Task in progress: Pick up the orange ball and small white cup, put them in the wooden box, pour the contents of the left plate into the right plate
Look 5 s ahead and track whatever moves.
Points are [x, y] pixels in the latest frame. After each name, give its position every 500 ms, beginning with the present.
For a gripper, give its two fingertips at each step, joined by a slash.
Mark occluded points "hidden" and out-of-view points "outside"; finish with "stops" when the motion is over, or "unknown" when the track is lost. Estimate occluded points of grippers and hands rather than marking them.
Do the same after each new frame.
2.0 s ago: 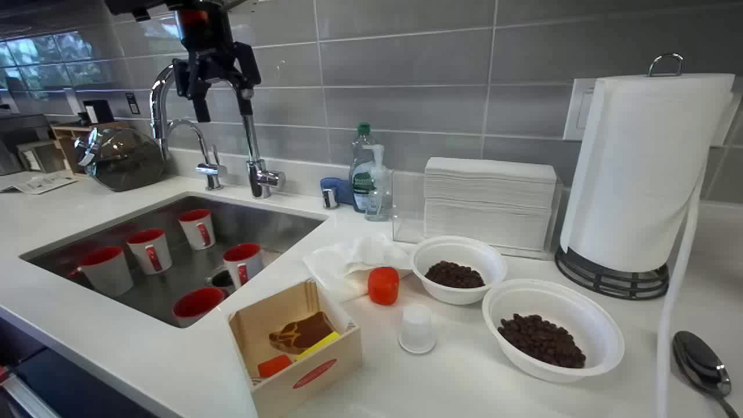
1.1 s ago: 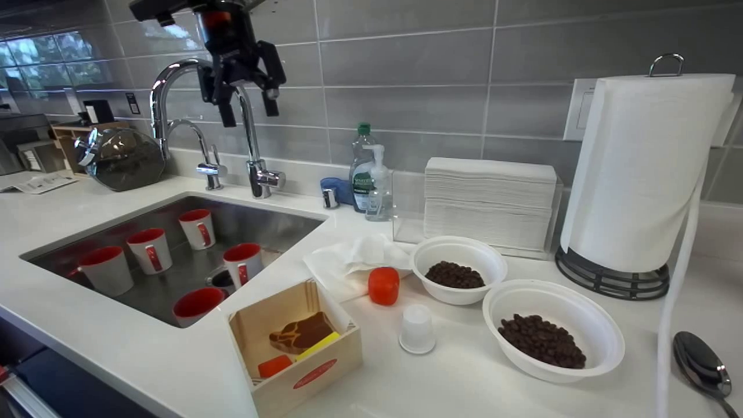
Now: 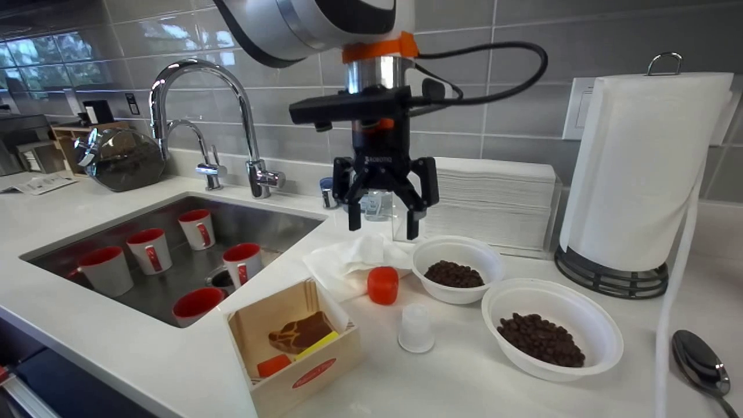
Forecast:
orange ball: [383, 286] [383, 286] [383, 286] [389, 282] [395, 278] [372, 270] [317, 256] [266, 247] [264, 309] [264, 343] [264, 343]
gripper: [413, 237]/[358, 230] [406, 276]/[355, 267] [408, 287]/[359, 279] [403, 307]/[381, 302] [402, 299]/[397, 298] [386, 280]/[382, 279] [323, 252]/[319, 251] [242, 256]/[237, 254] [261, 286]/[234, 276] [360, 248]/[307, 247] [422, 284]/[370, 278]

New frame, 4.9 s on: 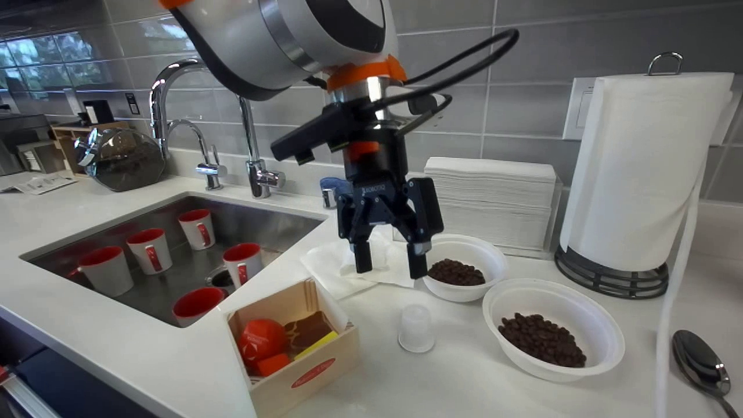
small white cup: [417, 329] [417, 329] [417, 329] [416, 328] [416, 326] [402, 310] [376, 258] [305, 264] [281, 278] [300, 306] [310, 317]
gripper: [420, 275]/[368, 272] [412, 313]/[367, 296] [419, 324]/[378, 302] [435, 327]/[393, 304] [428, 334]/[408, 320] [412, 319]/[399, 309] [388, 267]/[375, 260] [311, 265]/[299, 257] [283, 291]/[271, 281] [320, 288]/[293, 270] [368, 240]/[330, 228]

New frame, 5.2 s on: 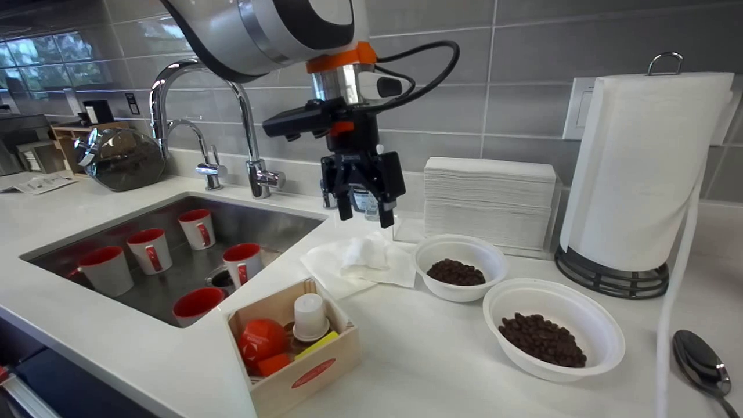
white bowl: [460, 267] [460, 267] [460, 267] [461, 266] [468, 261] [469, 252] [461, 243] [429, 239] [408, 232] [418, 216] [436, 213]
white bowl: [551, 329] [551, 329] [551, 329] [551, 329] [551, 329] [551, 328] [541, 322] [509, 308] [496, 304] stops
dark coffee beans: [455, 273] [455, 273] [455, 273] [457, 272] [464, 267] [465, 259] [457, 252] [425, 248] [404, 241] [415, 226] [432, 225]
gripper: [388, 226]/[349, 221] [432, 233]/[394, 231] [450, 238]/[414, 237] [449, 248]/[430, 248] [441, 248]/[441, 248] [448, 239]/[448, 239] [441, 221]/[441, 221] [408, 224]/[408, 224] [389, 216]/[389, 216] [399, 194]/[399, 194] [416, 189]/[416, 189]

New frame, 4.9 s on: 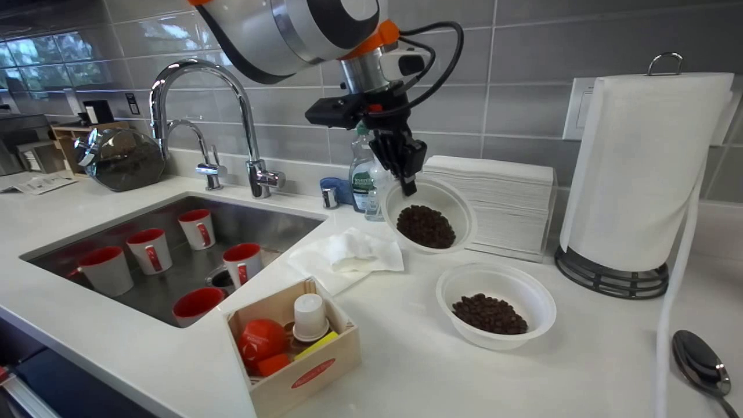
white bowl: [430, 215] [452, 208] [461, 210] [488, 210] [495, 208] [474, 202] [464, 209] [462, 228] [460, 231] [465, 226] [483, 210]
dark coffee beans: [426, 226] [447, 222] [455, 225] [483, 226] [491, 224] [472, 219] [462, 227] [460, 246] [459, 250] [463, 244] [479, 228]
gripper: [409, 193]/[409, 193] [431, 182]/[431, 182] [437, 182]/[437, 182] [455, 175]/[455, 175] [489, 179]/[489, 179] [457, 176]/[457, 176] [442, 171]/[442, 171] [439, 196]/[439, 196] [437, 200]/[437, 200] [440, 199]/[440, 199] [455, 175]/[455, 175]

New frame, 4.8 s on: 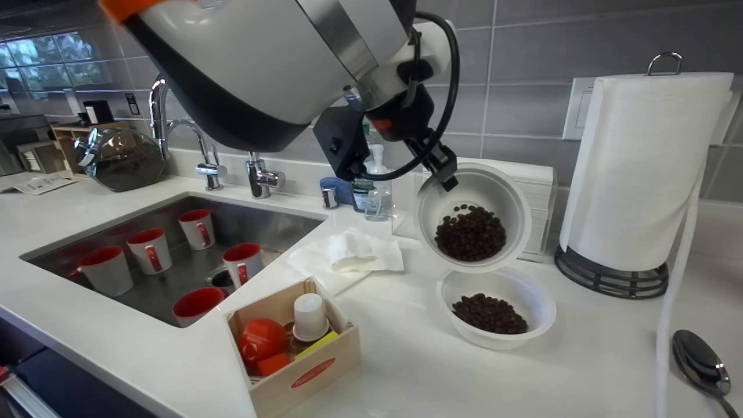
white bowl: [474, 217] [498, 199] [497, 204] [494, 212] [488, 210] [489, 207] [496, 203] [496, 196] [497, 184] [503, 168] [508, 153]
dark coffee beans: [470, 235] [493, 217] [491, 224] [488, 233] [484, 231] [485, 231] [490, 231] [490, 250] [490, 272] [491, 290] [491, 303]
gripper: [449, 186]/[449, 186] [472, 162]/[472, 162] [473, 167]/[473, 167] [470, 175]/[470, 175] [465, 177]/[465, 177] [462, 171]/[462, 171] [470, 164]/[470, 164] [466, 160]/[466, 160] [468, 144]/[468, 144] [474, 130]/[474, 130] [475, 122]/[475, 122]

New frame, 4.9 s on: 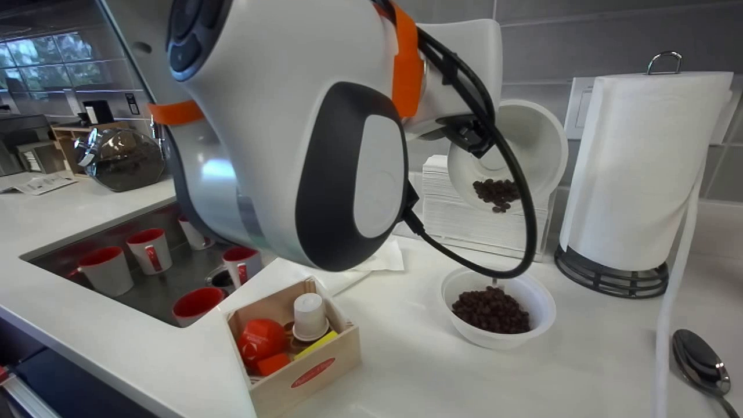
white bowl: [507, 157] [510, 144] [512, 134] [511, 156] [512, 193] [501, 220] [486, 220] [466, 215] [431, 219] [403, 239] [395, 258]
gripper: [475, 125]/[475, 125] [475, 116]/[475, 116] [476, 101]/[476, 101] [471, 120]/[471, 120] [478, 162]/[478, 162] [472, 191]/[472, 191] [452, 185]/[452, 185] [437, 193]/[437, 193] [401, 199]/[401, 199] [375, 222]/[375, 222] [377, 225]/[362, 224]

